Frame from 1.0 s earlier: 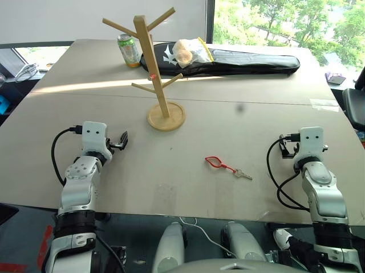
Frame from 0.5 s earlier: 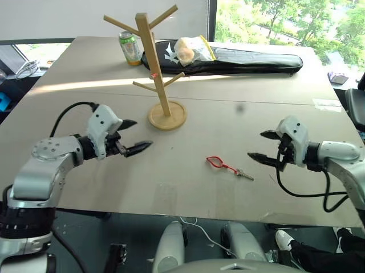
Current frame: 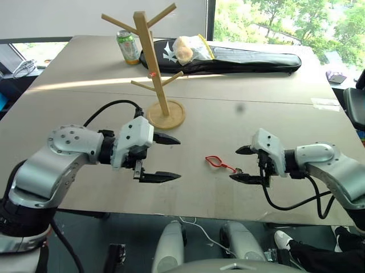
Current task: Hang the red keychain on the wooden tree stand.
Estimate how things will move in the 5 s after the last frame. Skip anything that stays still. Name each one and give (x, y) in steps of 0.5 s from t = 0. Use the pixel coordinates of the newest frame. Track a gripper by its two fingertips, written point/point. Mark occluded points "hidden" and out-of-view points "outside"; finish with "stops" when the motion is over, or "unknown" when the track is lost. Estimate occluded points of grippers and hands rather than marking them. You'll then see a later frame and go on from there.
red keychain with key: (228, 167) (228, 167) (228, 167) (228, 167) (228, 167) (225, 165) (203, 128) (180, 101) (167, 96) (154, 92) (149, 88)
left gripper: (181, 176)/(181, 143) (181, 171)/(179, 139) (182, 170)/(180, 138) (184, 169)/(181, 137) (184, 167)/(181, 135) (185, 166)/(180, 136) (165, 130)/(150, 111) (141, 105)/(122, 97) (135, 102)/(114, 94) (128, 98)/(107, 90) (124, 97)/(103, 89)
right gripper: (229, 176)/(235, 152) (220, 173)/(226, 151) (221, 168)/(223, 162) (219, 174)/(223, 160) (220, 172)/(223, 161) (221, 165)/(222, 162) (205, 126)/(206, 123) (182, 101)/(186, 95) (172, 104)/(181, 89) (161, 106)/(175, 83) (164, 113)/(178, 87)

